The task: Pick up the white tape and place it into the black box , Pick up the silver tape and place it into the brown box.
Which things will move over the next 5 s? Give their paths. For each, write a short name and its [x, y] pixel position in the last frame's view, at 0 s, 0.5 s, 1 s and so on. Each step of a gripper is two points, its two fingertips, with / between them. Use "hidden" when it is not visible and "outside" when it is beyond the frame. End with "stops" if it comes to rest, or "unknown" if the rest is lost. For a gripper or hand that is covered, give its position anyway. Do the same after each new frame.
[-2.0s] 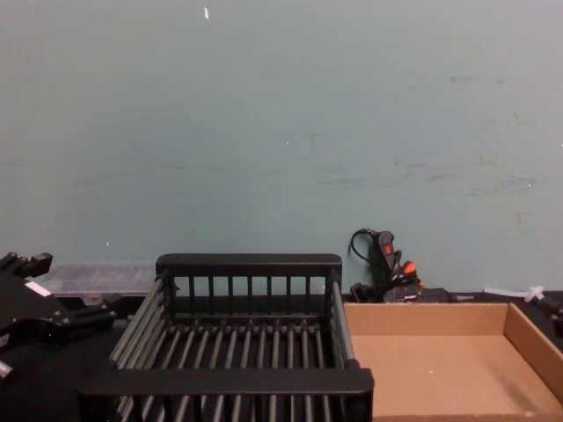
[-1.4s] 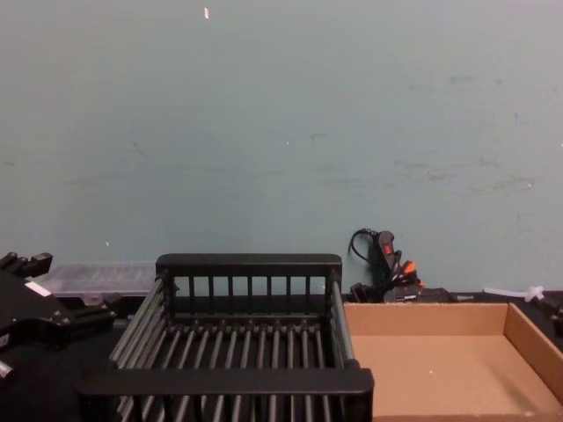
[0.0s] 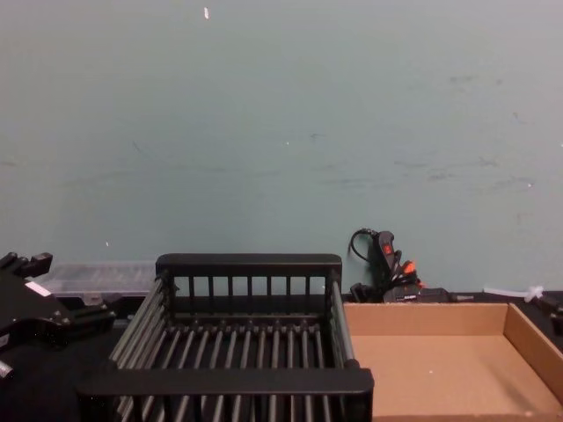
right gripper: [542, 303]/[561, 276] [532, 298]/[561, 271] [524, 319]/[561, 290] [523, 352]/[561, 318] outside outside outside outside outside outside outside

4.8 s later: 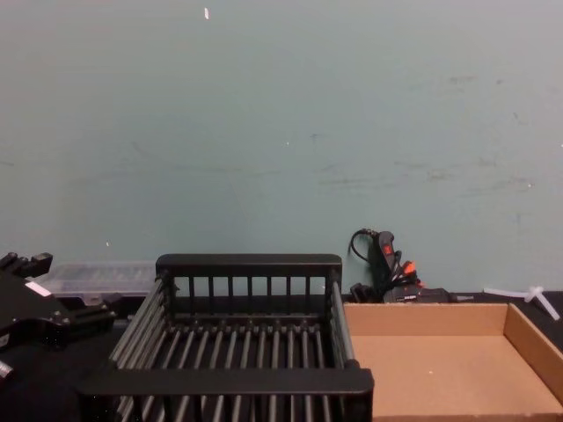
silver tape roll: hidden [547, 419] [534, 342] [506, 334] [477, 327] [468, 344] [467, 362] stops
right gripper: outside [558, 413]/[561, 407] [545, 324]/[554, 317] [515, 316]/[524, 311] [485, 309]/[493, 304] [472, 313]/[490, 305] [462, 319]/[494, 305] [449, 325]/[508, 299] [447, 327]/[511, 298] [451, 335]/[517, 305] [451, 356]/[518, 323]

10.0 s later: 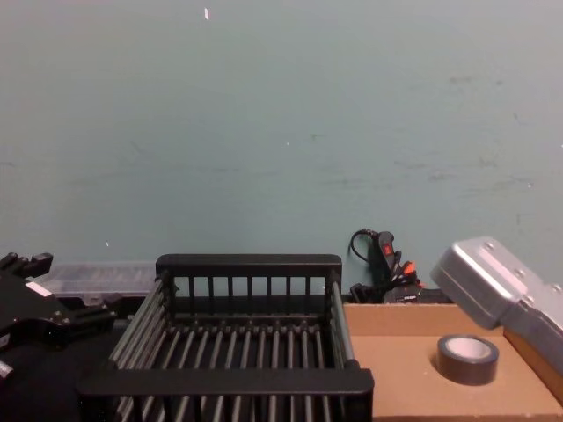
white tape roll: hidden hidden hidden hidden hidden hidden hidden hidden hidden [392, 420] [387, 345]
right gripper: outside outside outside outside outside outside outside outside outside [415, 388]/[429, 377] [407, 306]/[420, 296]

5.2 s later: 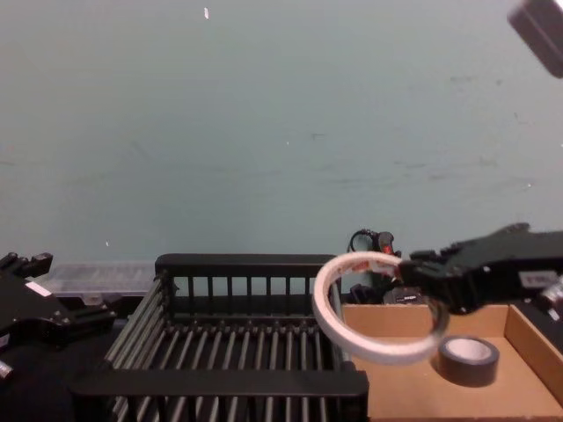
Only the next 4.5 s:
white tape roll: [381, 308] [335, 269] [295, 274] [264, 301] [278, 302] [266, 350] stops
right gripper: [401, 270]/[413, 260] [355, 236]/[365, 227] [315, 243]/[324, 234] [283, 268]/[291, 260] [279, 270]/[296, 254] [267, 279]/[307, 244] [261, 284]/[315, 238] [304, 287]/[367, 233] [398, 305]/[468, 245] [462, 323]/[528, 270]

